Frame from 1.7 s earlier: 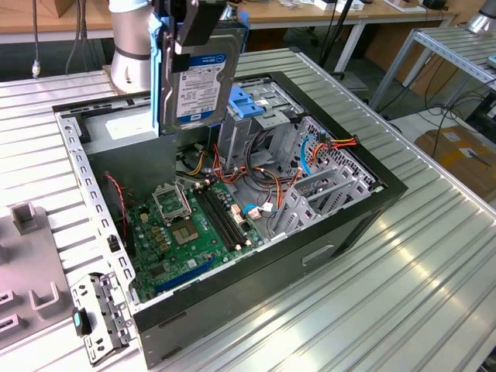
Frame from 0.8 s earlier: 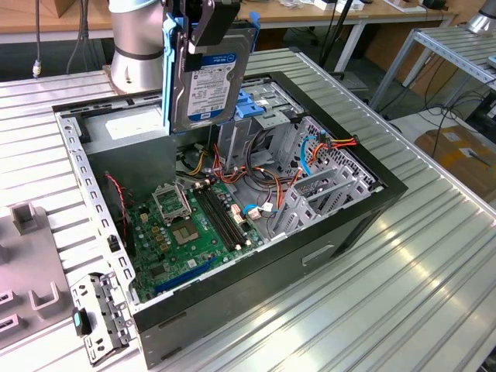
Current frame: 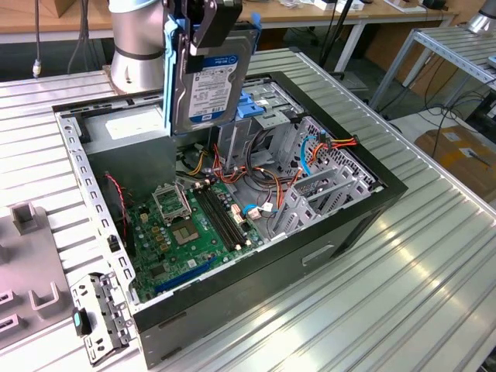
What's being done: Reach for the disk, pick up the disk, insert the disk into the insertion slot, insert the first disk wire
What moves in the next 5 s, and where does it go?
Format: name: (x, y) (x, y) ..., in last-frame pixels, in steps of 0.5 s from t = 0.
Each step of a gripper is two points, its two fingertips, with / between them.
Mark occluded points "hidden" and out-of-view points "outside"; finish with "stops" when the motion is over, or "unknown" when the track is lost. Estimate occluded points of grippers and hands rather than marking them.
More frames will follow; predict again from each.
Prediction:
hard disk in blue caddy: (209, 74) (211, 77) (212, 79) (214, 81) (215, 82) (216, 84) (218, 87) (220, 90) (223, 92) (226, 96) (230, 102)
gripper: (182, 57)/(193, 70) (185, 59)/(195, 73) (186, 61)/(197, 75) (187, 62)/(198, 76) (188, 64)/(199, 78) (190, 65)/(200, 79) (191, 67)/(202, 82) (194, 70)/(205, 85) (196, 73)/(208, 88) (199, 77)/(211, 92) (203, 81)/(215, 97)

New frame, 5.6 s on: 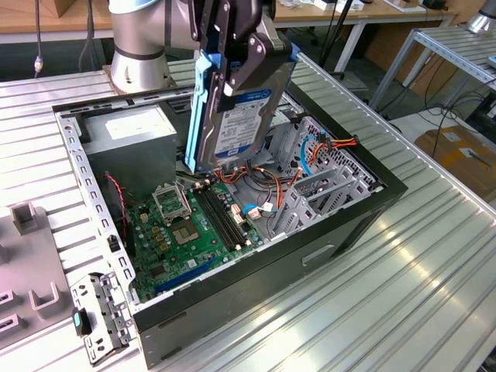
hard disk in blue caddy: (238, 111) (244, 112) (251, 113) (258, 114) (265, 112) (274, 110) (276, 110) (277, 109) (277, 109) (281, 111) (293, 114)
gripper: (211, 91)/(224, 108) (217, 98)/(230, 115) (221, 99)/(234, 115) (232, 96)/(245, 113) (245, 94)/(258, 110) (253, 92)/(266, 108) (256, 91)/(269, 107) (257, 91)/(270, 107) (257, 91)/(270, 107) (258, 93)/(272, 108) (271, 106)/(285, 123)

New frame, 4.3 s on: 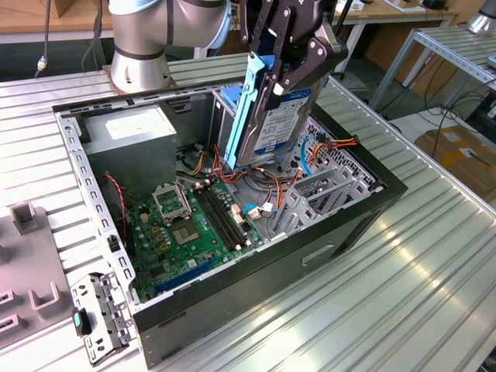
hard disk in blue caddy: (277, 109) (288, 113) (299, 117) (311, 120) (319, 120) (324, 120) (328, 120) (332, 119) (333, 119) stops
gripper: (257, 91)/(270, 107) (267, 102)/(281, 118) (279, 107)/(294, 124) (293, 104)/(308, 120) (304, 102)/(319, 118) (309, 102)/(324, 118) (315, 102)/(330, 117) (318, 101)/(333, 116) (318, 101)/(333, 116) (319, 101)/(334, 116) (322, 100)/(337, 115)

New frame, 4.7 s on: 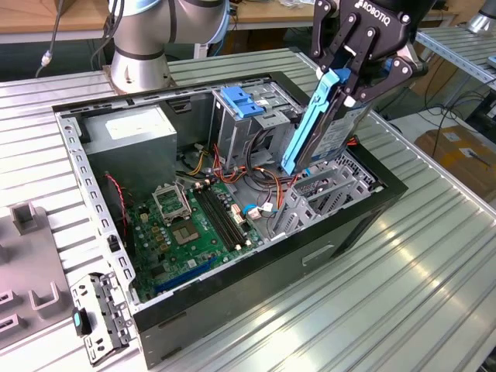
hard disk in blue caddy: (335, 119) (338, 118) (341, 117) (343, 116) (344, 116) (345, 115) (345, 115) (347, 121) (348, 127) (347, 131) (346, 132)
gripper: (320, 101)/(335, 116) (324, 100)/(338, 115) (327, 99)/(342, 114) (330, 98)/(345, 113) (331, 98)/(346, 112) (332, 98)/(347, 112) (332, 98)/(347, 112) (337, 104)/(352, 119) (337, 110)/(351, 125) (336, 115)/(350, 129) (336, 116)/(350, 130)

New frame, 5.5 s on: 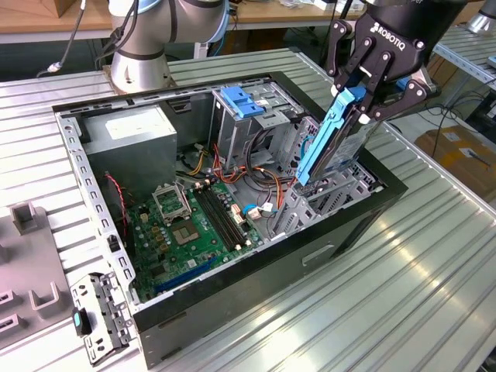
hard disk in blue caddy: (346, 132) (346, 135) (345, 138) (345, 141) (343, 144) (342, 146) (340, 150) (338, 153) (336, 157) stops
gripper: (335, 116)/(350, 131) (335, 116)/(350, 131) (334, 121)/(349, 135) (335, 124)/(349, 139) (335, 126)/(349, 141) (334, 130)/(347, 144) (332, 132)/(346, 147) (330, 136)/(343, 151) (328, 141)/(341, 155) stops

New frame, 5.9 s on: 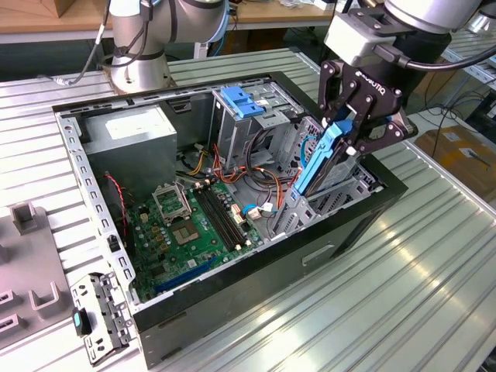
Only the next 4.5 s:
hard disk in blue caddy: (335, 160) (332, 165) (329, 170) (326, 174) (326, 175) (323, 179) (317, 189) (311, 199) stops
gripper: (327, 144)/(340, 159) (325, 148)/(338, 163) (323, 154)/(335, 168) (321, 158)/(333, 172) (320, 160)/(332, 174) (319, 159)/(333, 175) (319, 158)/(334, 176) (318, 164)/(330, 178) (321, 176)/(322, 176) (321, 177)/(321, 177)

